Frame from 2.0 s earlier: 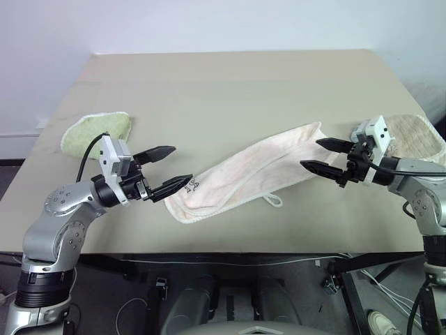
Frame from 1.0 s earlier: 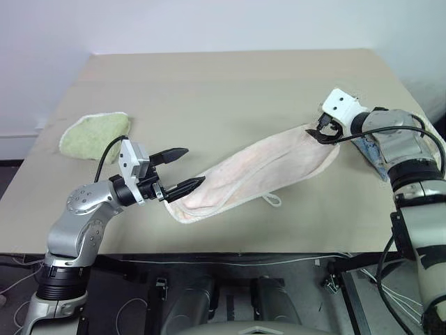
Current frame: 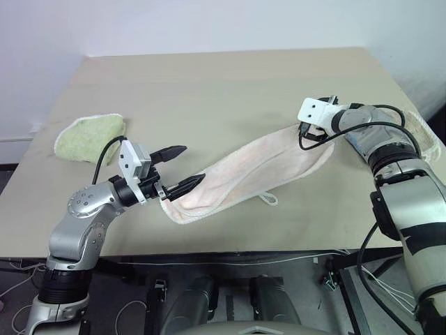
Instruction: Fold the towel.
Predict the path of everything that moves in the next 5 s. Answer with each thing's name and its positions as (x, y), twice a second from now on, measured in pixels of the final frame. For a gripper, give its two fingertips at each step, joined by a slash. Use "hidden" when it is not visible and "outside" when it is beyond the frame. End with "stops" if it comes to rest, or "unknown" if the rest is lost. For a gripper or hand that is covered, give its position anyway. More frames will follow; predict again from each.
pink towel: (250, 170) (249, 170) (249, 170) (248, 170) (247, 170) (248, 170) (249, 170) (249, 170) (258, 171) (267, 174) (270, 181)
left gripper: (187, 147)/(206, 174) (184, 152)/(203, 179) (183, 153)/(202, 180) (182, 157)/(200, 185) (177, 163)/(197, 189) (179, 164)/(198, 191) (183, 165)/(201, 192) (187, 165)/(204, 193) (191, 164)/(208, 191) (197, 162)/(212, 190) (208, 156)/(222, 184)
right gripper: (314, 126)/(304, 135) (314, 116)/(295, 127) (325, 112)/(302, 117) (331, 122)/(313, 126) (325, 133)/(312, 135) (322, 139)/(313, 140) (319, 144)/(314, 146) (317, 149)/(316, 151) (336, 160)/(334, 162) (354, 175)/(352, 177) (361, 193)/(359, 195)

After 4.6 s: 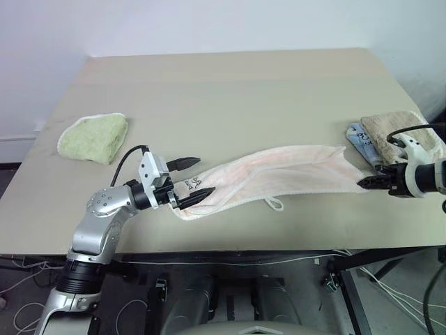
pink towel: (269, 176) (270, 182) (268, 182) (268, 182) (268, 182) (268, 182) (269, 181) (270, 172) (261, 158) (246, 140) (246, 140)
left gripper: (201, 160)/(216, 188) (210, 156)/(223, 184) (206, 154)/(220, 183) (201, 161)/(215, 188) (196, 169)/(210, 196) (195, 167)/(209, 196) (195, 165)/(208, 194) (189, 166)/(202, 195) (180, 170)/(192, 200) (202, 175)/(211, 209) (205, 175)/(217, 207)
right gripper: (358, 182)/(356, 184) (362, 196)/(360, 198) (387, 144)/(368, 164) (341, 137)/(335, 161) (341, 150)/(340, 173) (341, 151)/(339, 167) (340, 149)/(339, 155) (331, 115)/(330, 118) (309, 60)/(307, 64) (300, 33)/(298, 37) (299, 34)/(297, 38)

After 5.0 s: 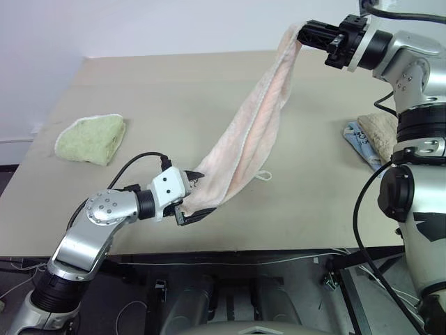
pink towel: (246, 140) (245, 141) (245, 141) (245, 142) (245, 143) (245, 144) (246, 145) (225, 91) (215, 78) (218, 122) (220, 165)
left gripper: (205, 175)/(217, 207) (201, 188)/(210, 221) (202, 198)/(208, 224) (204, 201)/(208, 211) (206, 195)/(211, 204) (210, 198)/(211, 201) (167, 161)/(169, 163) (129, 61)/(132, 64) (109, 39)/(112, 42) (112, 103)/(114, 105) (114, 174)/(116, 175)
right gripper: (299, 34)/(297, 38) (298, 35)/(296, 40) (298, 37)/(296, 42) (298, 40)/(295, 45) (295, 45)/(293, 49) (295, 47)/(293, 51) (302, 43)/(300, 47) (314, 19)/(311, 23) (323, 29)/(321, 32) (328, 92)/(326, 94) (331, 158)/(329, 160)

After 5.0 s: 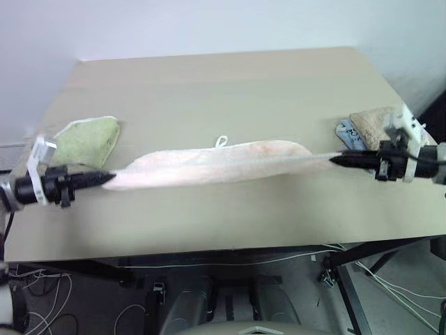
left gripper: (114, 174)/(116, 175) (117, 173)/(119, 175) (124, 161)/(126, 162) (134, 162)/(139, 165) (134, 154)/(147, 163) (163, 149)/(175, 170) (190, 147)/(201, 177) (190, 150)/(201, 180) (190, 154)/(201, 183) stops
right gripper: (331, 158)/(329, 160) (323, 160)/(320, 162) (311, 145)/(309, 147) (299, 139)/(294, 144) (299, 138)/(290, 147) (312, 159)/(303, 155) (319, 174)/(312, 157) (313, 171)/(308, 160) (307, 169)/(304, 163) (323, 163)/(321, 160) (363, 158)/(360, 154)

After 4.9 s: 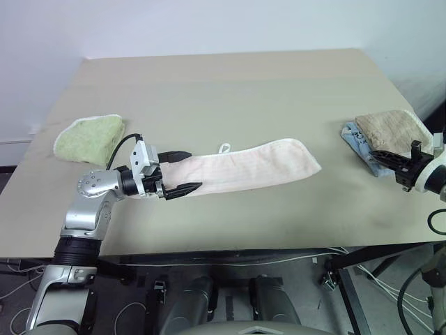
pink towel: (223, 171) (223, 171) (223, 171) (223, 171) (222, 171) (225, 172) (223, 171) (240, 172) (265, 173) (248, 177) (242, 178)
left gripper: (192, 154)/(203, 184) (198, 156)/(207, 185) (197, 157)/(206, 186) (195, 159)/(204, 188) (194, 158)/(203, 187) (192, 161)/(201, 189) (191, 161)/(200, 189) (195, 158)/(204, 186) (203, 153)/(211, 181) (202, 157)/(210, 184) (200, 158)/(208, 186)
right gripper: (371, 156)/(369, 153) (331, 165)/(328, 161) (310, 170)/(302, 154) (324, 173)/(314, 156) (314, 173)/(303, 156) (311, 169)/(299, 148) (308, 164)/(302, 157) (322, 159)/(319, 156) (346, 152)/(343, 149) (294, 180)/(291, 181) (268, 184)/(265, 185)

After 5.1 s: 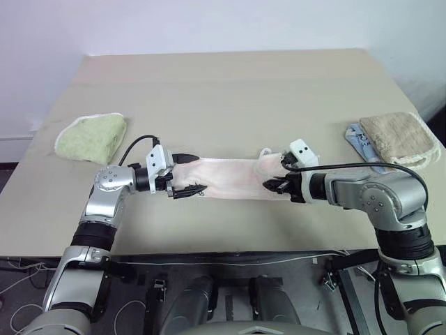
pink towel: (242, 178) (242, 178) (242, 178) (242, 178) (241, 177) (241, 177) (241, 177) (241, 177) (241, 177) (243, 177) (252, 179)
left gripper: (200, 158)/(208, 186) (198, 151)/(208, 179) (229, 119)/(236, 131) (278, 158)/(279, 160) (263, 184)/(265, 186) (260, 145)/(265, 152) (235, 113)/(246, 128) (177, 127)/(195, 137) (168, 164)/(182, 158) (162, 195)/(175, 177) (174, 188)/(184, 167)
right gripper: (265, 183)/(262, 184) (272, 166)/(256, 176) (291, 140)/(282, 146) (293, 147)/(289, 148) (282, 156)/(279, 158) (287, 132)/(281, 135) (289, 118)/(276, 127) (276, 122)/(260, 142) (263, 125)/(249, 145) stops

